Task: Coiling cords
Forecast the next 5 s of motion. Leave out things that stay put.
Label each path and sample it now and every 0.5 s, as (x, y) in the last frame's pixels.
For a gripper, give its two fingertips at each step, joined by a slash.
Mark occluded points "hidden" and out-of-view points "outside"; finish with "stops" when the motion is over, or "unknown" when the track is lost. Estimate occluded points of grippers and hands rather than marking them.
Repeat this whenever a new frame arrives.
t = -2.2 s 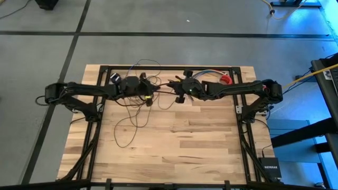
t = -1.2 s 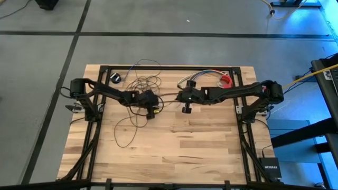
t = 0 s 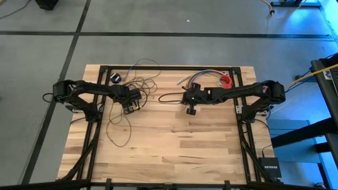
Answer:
robot's left gripper: (127, 98)/(128, 102) (129, 96)/(131, 100) (152, 94)/(154, 98) (174, 103)/(174, 107) (178, 102)/(178, 106) (178, 103)/(178, 104) (172, 105)/(172, 106) (173, 103)/(173, 103) (176, 104)/(175, 108) (177, 105)/(177, 107) (176, 105)/(176, 105)
robot's right gripper: (185, 100)/(185, 100) (185, 101)/(185, 101) (184, 101)/(184, 101) (183, 100)/(183, 100) (181, 101)/(181, 101) (180, 100)/(180, 100) (180, 100)/(180, 100) (179, 100)/(179, 100) (179, 101)/(179, 100) (178, 100)/(178, 100) (177, 99)/(177, 98)

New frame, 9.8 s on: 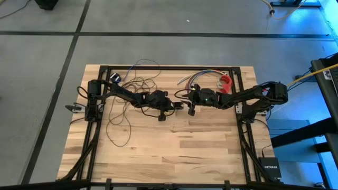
robot's right gripper: (181, 101)/(182, 96) (181, 101)/(182, 96) (181, 101)/(182, 96) (181, 101)/(182, 96) (181, 101)/(182, 96) (181, 101)/(182, 96) (185, 105)/(185, 101) (182, 107)/(182, 102) (182, 103)/(182, 98) (183, 107)/(183, 103) (181, 105)/(181, 104)

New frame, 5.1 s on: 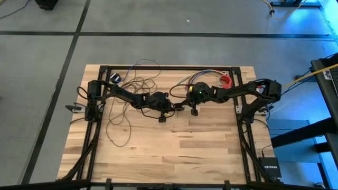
small black cord holder: (179, 107) (177, 103) (172, 93) (169, 89) (170, 90) (170, 90) (169, 92) (171, 93) (169, 93) (167, 91) (167, 89)
robot's left gripper: (175, 111)/(174, 111) (167, 105)/(167, 109) (169, 109)/(170, 113) (173, 106)/(175, 110) (175, 103)/(177, 108) (176, 103)/(177, 106) (171, 102)/(171, 102) (158, 94)/(158, 94) (151, 82)/(152, 83) (167, 90)/(167, 91) (176, 96)/(176, 97)
robot's right gripper: (182, 104)/(181, 104) (181, 101)/(181, 101) (176, 91)/(176, 91) (174, 86)/(174, 86) (174, 88)/(174, 87) (174, 87)/(174, 87) (174, 90)/(174, 90) (174, 91)/(174, 91) (174, 91)/(174, 91) (172, 88)/(172, 87) (172, 86)/(172, 86)

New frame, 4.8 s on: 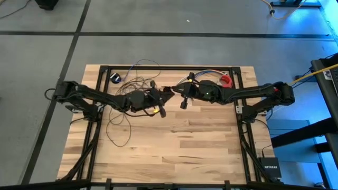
small black cord holder: (167, 90) (167, 87) (166, 86) (166, 85) (165, 84) (165, 85) (164, 88) (165, 85) (166, 83) stops
robot's left gripper: (175, 95)/(175, 95) (174, 95)/(175, 95) (172, 93)/(172, 93) (169, 94)/(171, 96) (168, 96)/(168, 98) (157, 89)/(158, 89) (148, 77)/(148, 77) (156, 79)/(156, 79) (157, 84)/(157, 84) (166, 84)/(167, 85) (173, 91)/(173, 91)

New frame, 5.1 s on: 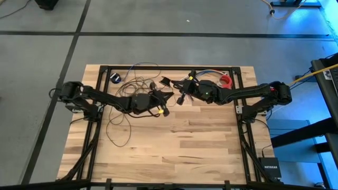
robot's left gripper: (174, 93)/(174, 93) (173, 96)/(173, 97) (171, 95)/(172, 99) (171, 94)/(172, 97) (170, 95)/(170, 96) (163, 86)/(163, 86) (154, 76)/(155, 76) (152, 73)/(153, 73) (158, 84)/(158, 84) (164, 87)/(164, 88) (161, 95)/(163, 100)

